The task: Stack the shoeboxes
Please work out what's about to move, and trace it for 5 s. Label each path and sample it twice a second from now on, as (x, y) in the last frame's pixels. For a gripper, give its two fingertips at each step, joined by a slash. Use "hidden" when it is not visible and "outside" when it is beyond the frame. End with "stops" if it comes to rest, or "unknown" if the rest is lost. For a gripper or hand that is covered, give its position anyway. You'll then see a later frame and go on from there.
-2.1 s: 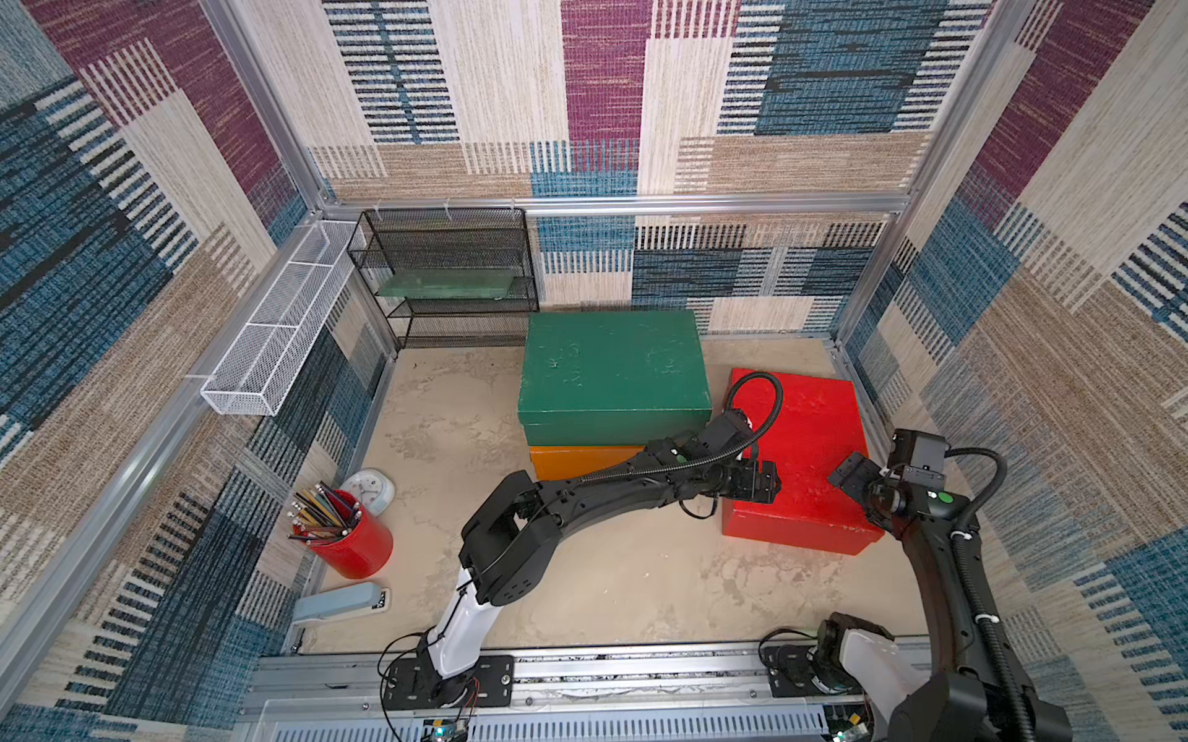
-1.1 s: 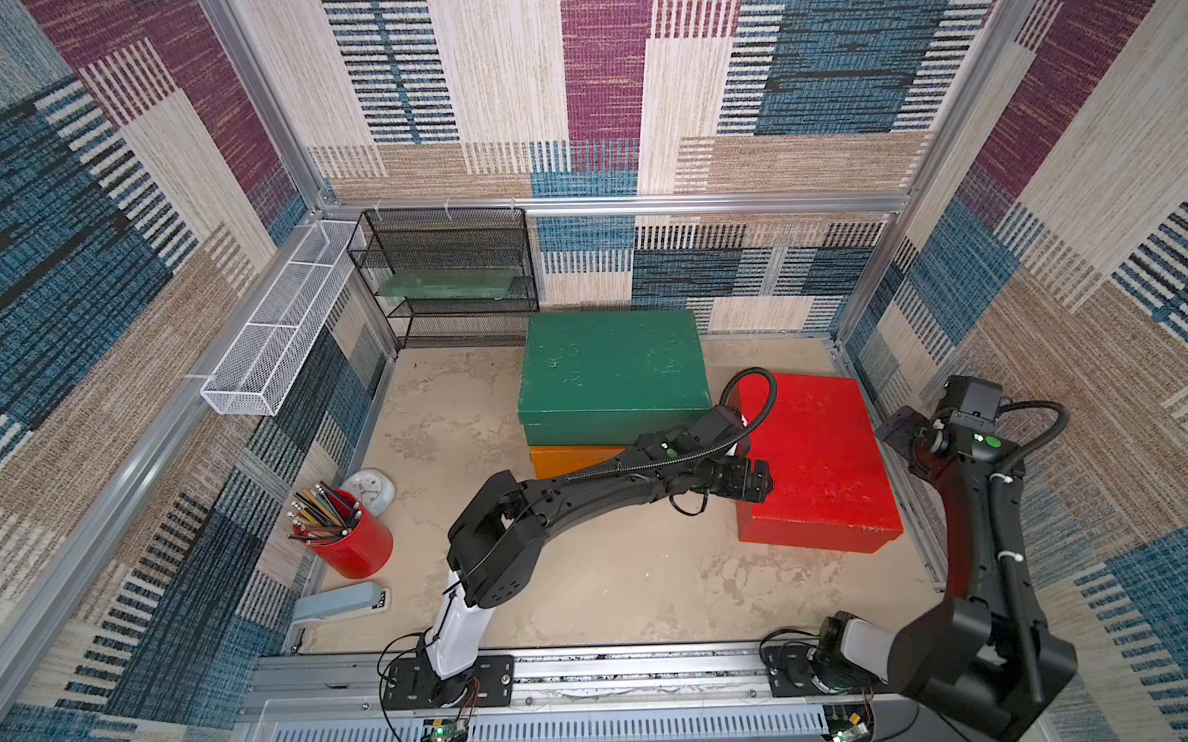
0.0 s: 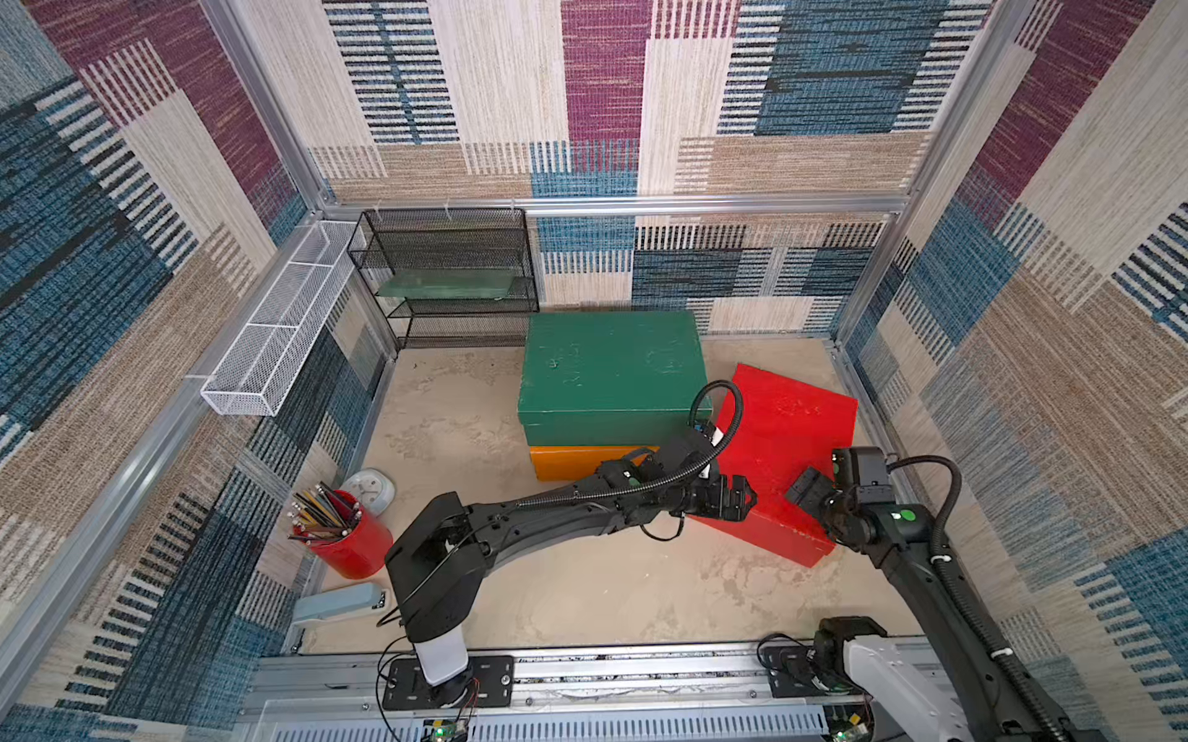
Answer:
red shoebox: (776, 462) (762, 467) (754, 469) (754, 469) (748, 475) (719, 510) (683, 549) (672, 555) (664, 555) (650, 548) (639, 538)
green shoebox: (614, 378) (593, 372) (583, 367) stops
orange shoebox: (613, 417) (594, 408) (585, 403) stops
robot's left gripper: (709, 494)/(756, 499) (701, 488)/(748, 493) (694, 489)/(740, 494) (689, 488)/(734, 492) (675, 488)/(720, 491) (636, 500)/(684, 503) (566, 496)/(613, 491) (525, 560)/(570, 545) (548, 570)/(589, 551) (544, 553)/(586, 531) (533, 523)/(577, 501)
robot's right gripper: (795, 486)/(837, 519) (748, 499)/(791, 528) (801, 422)/(846, 455) (811, 371)/(850, 397) (784, 386)/(824, 405) (770, 427)/(812, 446) (743, 471)/(785, 490) (749, 469)/(791, 489) (735, 480)/(776, 498) (722, 480)/(763, 497) (713, 483)/(756, 500)

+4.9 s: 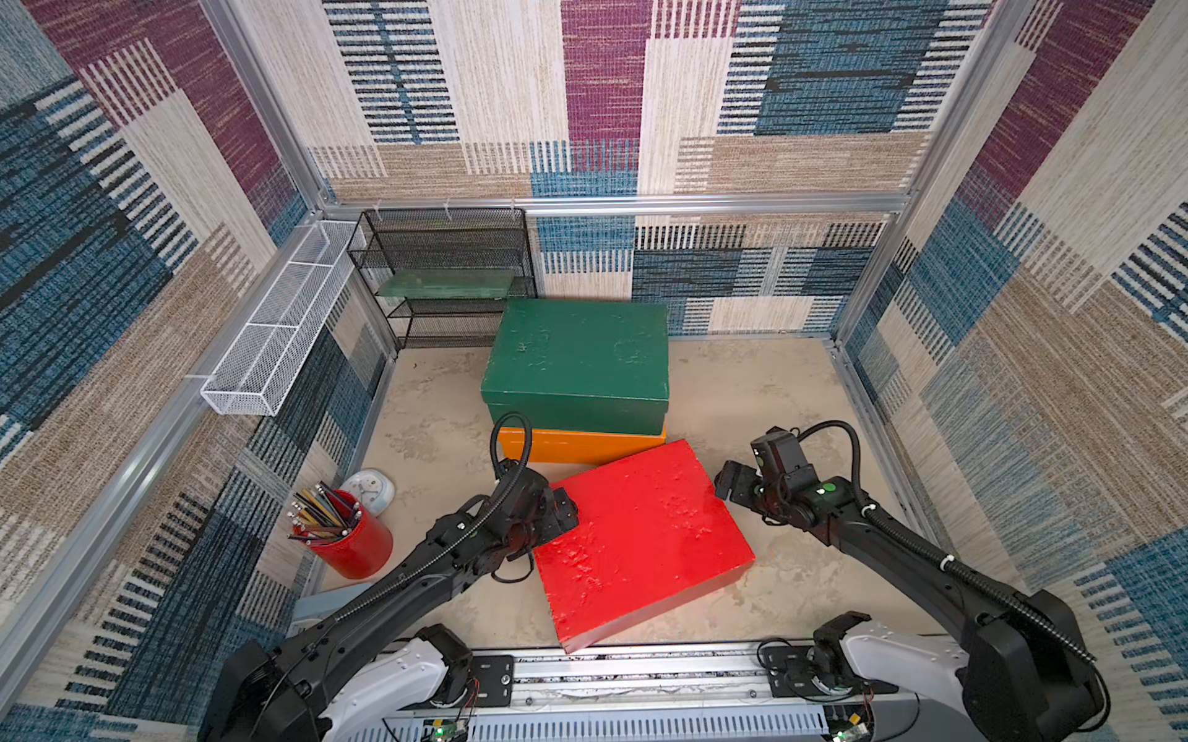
red shoebox: (640, 542) (638, 531) (651, 534) (651, 534) (647, 534) (640, 531) (633, 517) (630, 493) (625, 480) (619, 465) (617, 450)
robot's left gripper: (535, 531)/(577, 508) (539, 496)/(582, 478) (522, 509)/(560, 488) (535, 546)/(570, 524) (553, 546)/(586, 526) (551, 539)/(582, 522) (543, 524)/(576, 507) (536, 505)/(569, 489) (528, 493)/(563, 478) (520, 480)/(556, 464) (520, 467)/(557, 452)
robot's right gripper: (714, 482)/(756, 498) (731, 487)/(774, 507) (737, 473)/(777, 487) (702, 501)/(738, 506) (690, 513)/(726, 518) (680, 512)/(717, 515) (674, 500)/(715, 502) (674, 478)/(716, 479) (672, 470)/(714, 469) (667, 454)/(710, 451) (666, 441)/(710, 438)

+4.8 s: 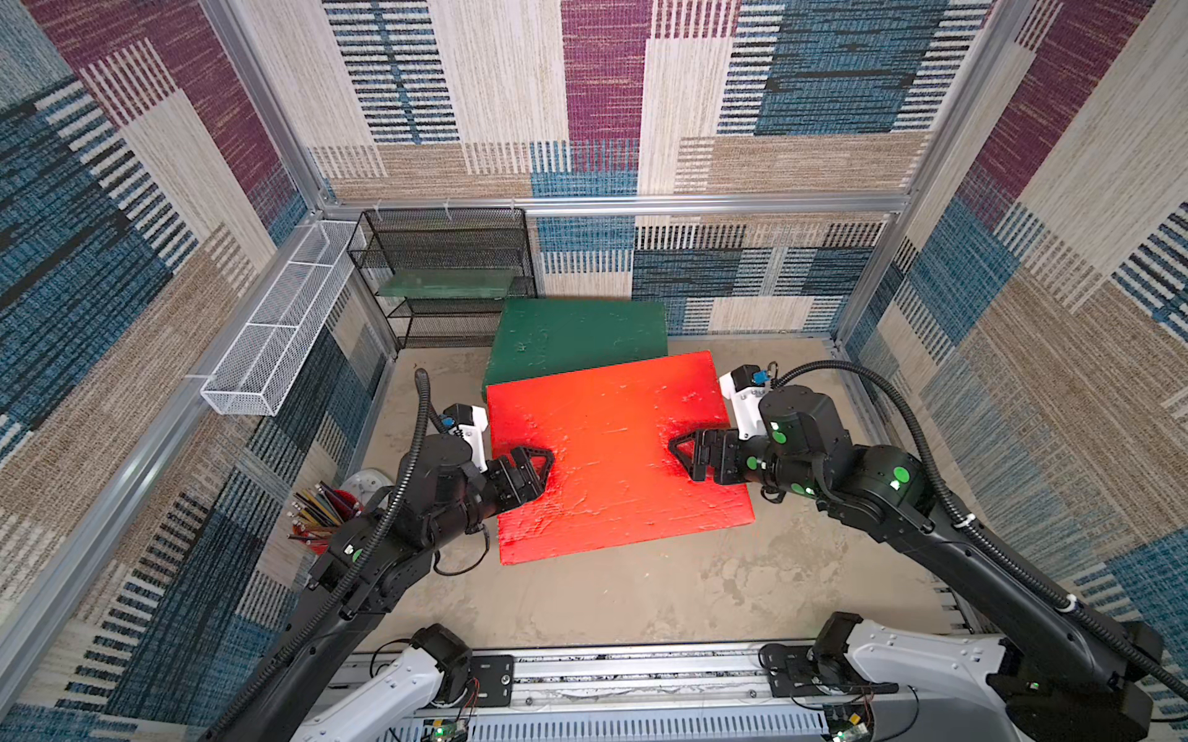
red shoebox: (618, 456) (614, 438) (614, 414) (616, 389) (615, 362) (608, 332) (606, 309) (604, 300) (603, 294) (603, 293) (597, 286)
robot's left gripper: (519, 472)/(557, 457) (519, 455)/(557, 440) (521, 435)/(561, 418) (524, 411)/(566, 394) (527, 379)/(569, 362) (522, 351)/(563, 332) (525, 324)/(564, 303) (523, 310)/(560, 289) (526, 303)/(562, 280) stops
robot's right gripper: (666, 446)/(710, 444) (662, 425)/(707, 422) (660, 400)/(706, 398) (661, 375)/(707, 374) (659, 342)/(705, 344) (650, 309)/(695, 312) (647, 286)/(688, 293) (643, 277)/(680, 287) (643, 268)/(683, 281) stops

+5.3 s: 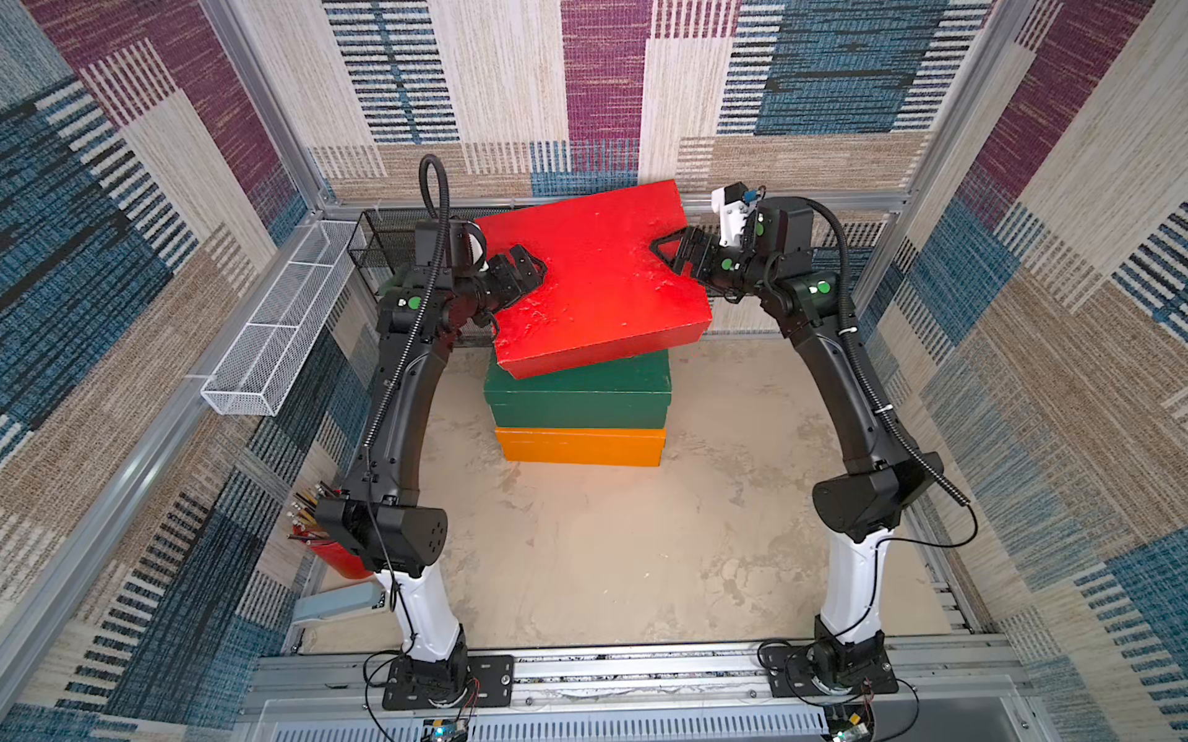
red shoebox: (592, 280) (598, 285) (610, 298) (618, 304) (622, 301) (624, 310) (622, 322) stops
robot's left gripper: (512, 296)/(550, 267) (518, 299)/(555, 271) (526, 303)/(564, 276) (538, 300)/(575, 274) (543, 286)/(578, 260) (545, 301)/(580, 275) (538, 318)/(576, 295) (532, 320)/(571, 300) (508, 318)/(547, 298) (471, 331)/(507, 305) (447, 369)/(471, 335)
robot's right gripper: (647, 246)/(676, 261) (653, 249)/(682, 264) (661, 283)/(692, 299) (670, 294)/(701, 312) (675, 284)/(704, 303) (680, 287)/(708, 305) (681, 289)/(708, 306) (683, 301)/(710, 318) (687, 297)/(713, 313) (699, 291)/(726, 307) (687, 304)/(713, 321)

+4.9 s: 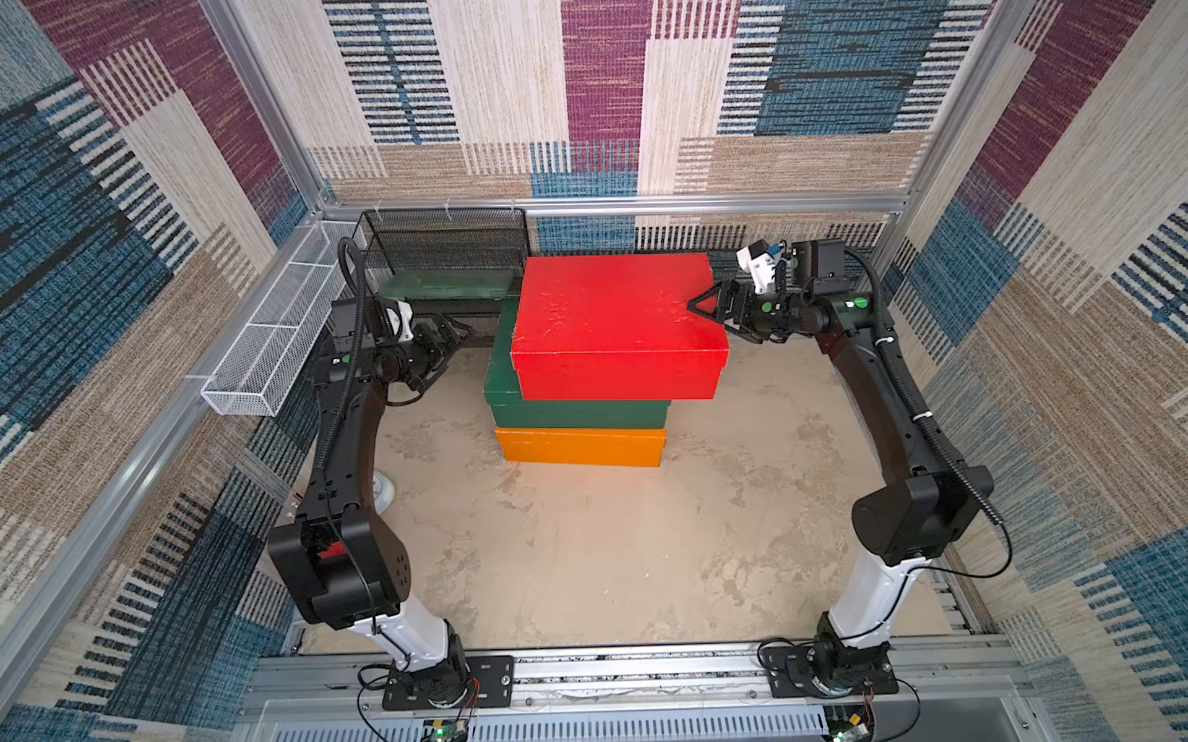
red shoebox: (620, 328) (601, 328) (577, 328) stops
robot's left gripper: (448, 364)/(474, 331) (442, 379)/(461, 344) (440, 375)/(458, 341) (440, 372)/(458, 338) (423, 371)/(441, 335) (460, 399)/(480, 380) (498, 391)/(519, 373) (505, 382)/(526, 364) (500, 381)/(523, 364) (498, 378)/(522, 360) (421, 360)/(445, 331)
robot's right gripper: (691, 304)/(718, 320) (659, 301)/(686, 318) (643, 300)/(669, 318) (667, 278)/(695, 295) (627, 367)/(666, 360) (658, 377)/(697, 372) (667, 374)/(705, 370) (669, 370)/(705, 367) (685, 362)/(722, 361) (689, 354)/(725, 353) (743, 325)/(780, 332)

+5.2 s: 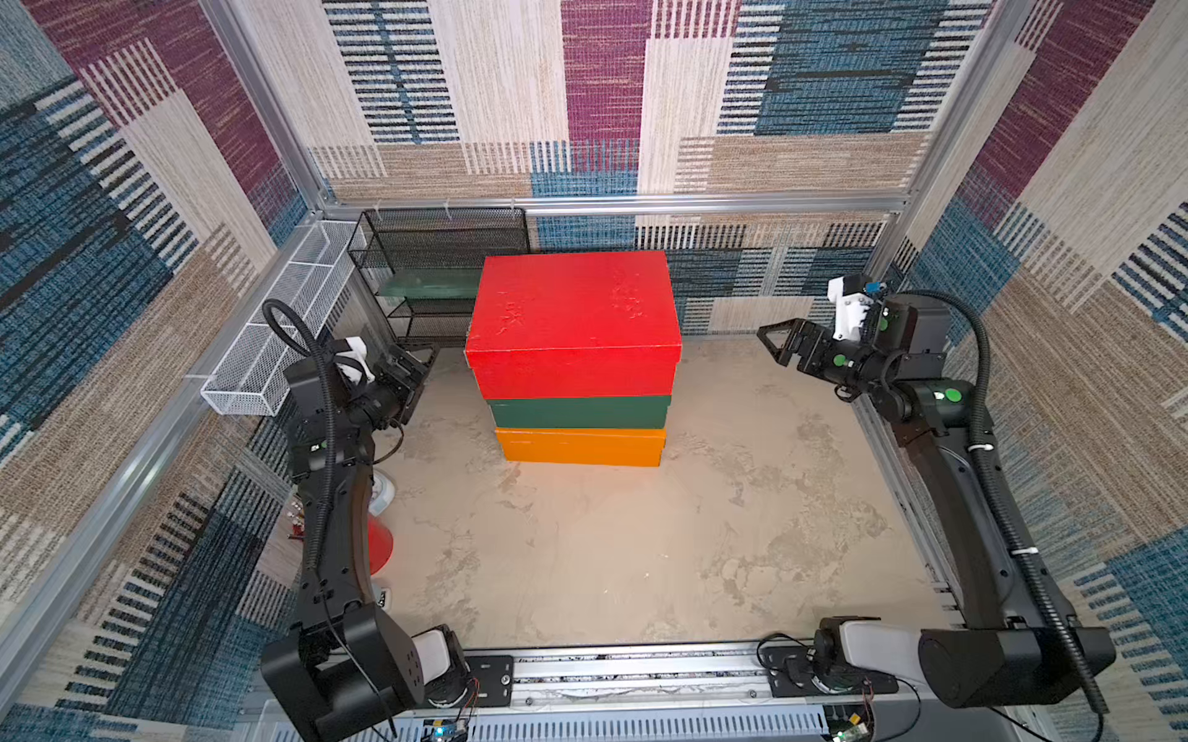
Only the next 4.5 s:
red shoebox: (574, 326) (574, 326) (574, 326) (574, 326) (575, 331) (580, 335) (586, 339) (598, 349) stops
green shoebox: (579, 364) (579, 364) (579, 364) (579, 364) (581, 368) (586, 372) (590, 377) (599, 386) (608, 395) (607, 393)
orange shoebox: (581, 403) (581, 403) (581, 403) (581, 403) (582, 406) (587, 408) (592, 412) (600, 420) (609, 428) (611, 426)
robot's left gripper: (422, 383)/(437, 346) (451, 408)/(459, 371) (489, 409)/(495, 374) (501, 418)/(503, 384) (504, 430)/(506, 395) (510, 435)/(511, 403) (514, 438)/(516, 407) (518, 452)/(521, 420) (520, 455)/(524, 423) (526, 463)/(531, 431)
robot's right gripper: (760, 331)/(795, 345) (725, 379)/(751, 400) (683, 391)/(705, 410) (667, 395)/(687, 416) (664, 400)/(683, 422) (669, 400)/(681, 414) (673, 405)/(678, 411) (680, 414)/(686, 420) (688, 426)/(694, 433) (691, 418)/(698, 426)

